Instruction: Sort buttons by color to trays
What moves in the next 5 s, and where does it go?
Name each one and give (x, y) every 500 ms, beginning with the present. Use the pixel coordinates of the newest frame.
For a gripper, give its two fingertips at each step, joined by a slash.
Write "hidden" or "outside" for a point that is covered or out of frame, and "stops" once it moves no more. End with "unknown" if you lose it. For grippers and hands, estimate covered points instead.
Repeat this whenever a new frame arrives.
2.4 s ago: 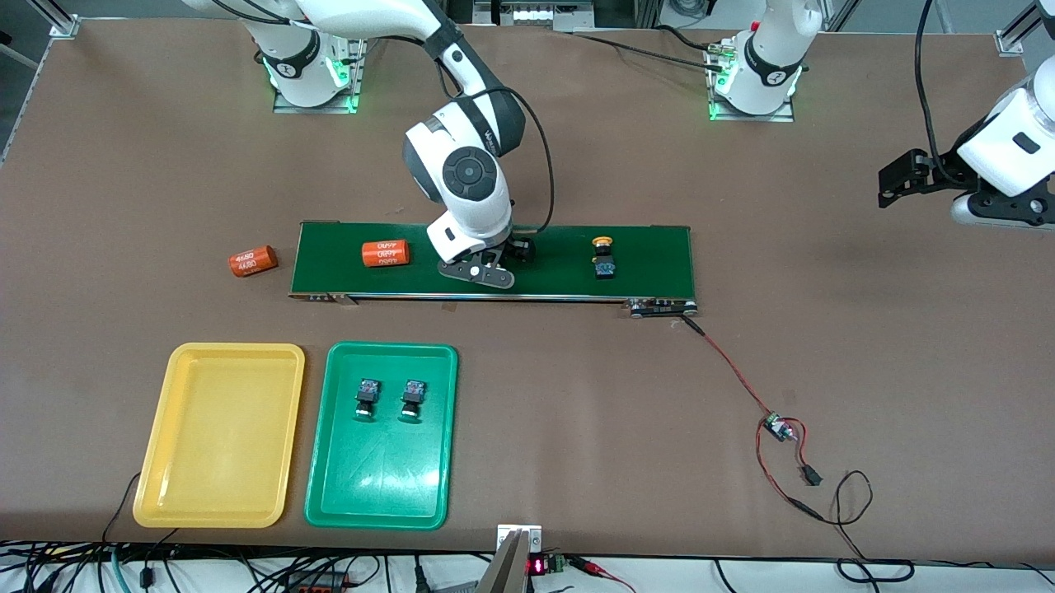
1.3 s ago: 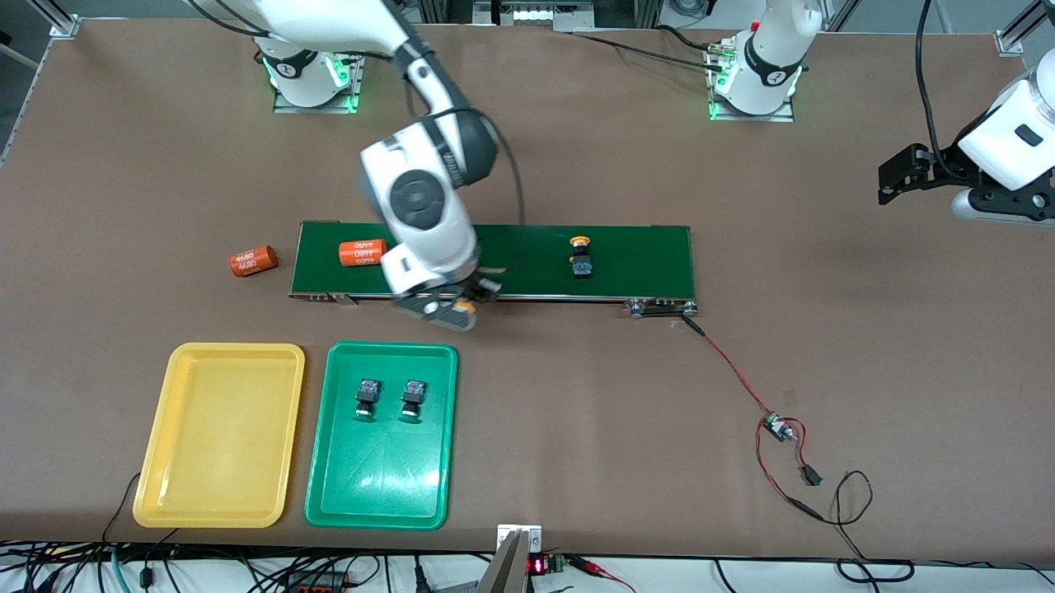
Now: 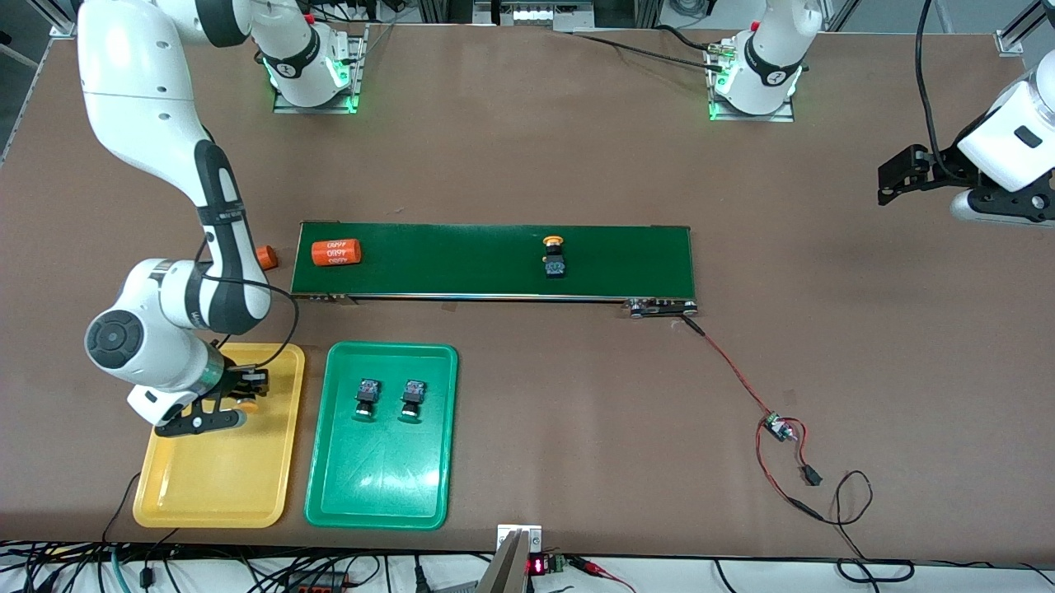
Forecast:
yellow-capped push button: (246, 394) (257, 408) stops
yellow-capped push button: (554, 255) (543, 255) (532, 255) (522, 255) hidden hidden hidden hidden hidden hidden (368, 318)
orange cylinder: (336, 252) (325, 252) (315, 252) (304, 252) (290, 264) (275, 280) (266, 295) (271, 305) stops
robot's right gripper: (238, 394)/(260, 392) (243, 415)/(267, 411) (225, 404)/(274, 396) (238, 357)/(289, 355) (312, 315)/(364, 317) (425, 261)/(476, 266) (459, 248)/(507, 251) (461, 261)/(506, 265) (460, 263)/(494, 268) (451, 277)/(471, 282) (342, 330)/(362, 338)

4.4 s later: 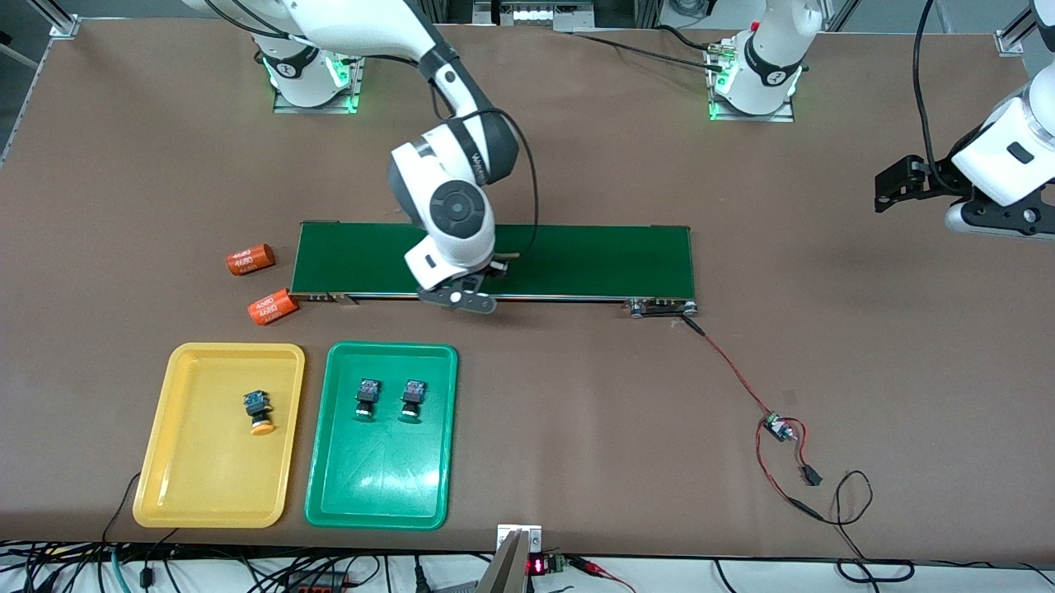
yellow-capped push button: hidden (385, 314) (274, 341) (241, 362) (207, 384) (205, 389) (219, 392) stops
robot's right gripper: (459, 272)/(479, 276) (360, 323)/(380, 332) (253, 349)/(274, 354) (208, 369)/(230, 371) (193, 394)/(215, 393) (191, 394)/(216, 393) (172, 394)/(223, 392) (141, 355)/(198, 350) (98, 306)/(158, 300) (34, 241)/(98, 240) (41, 230)/(106, 233)

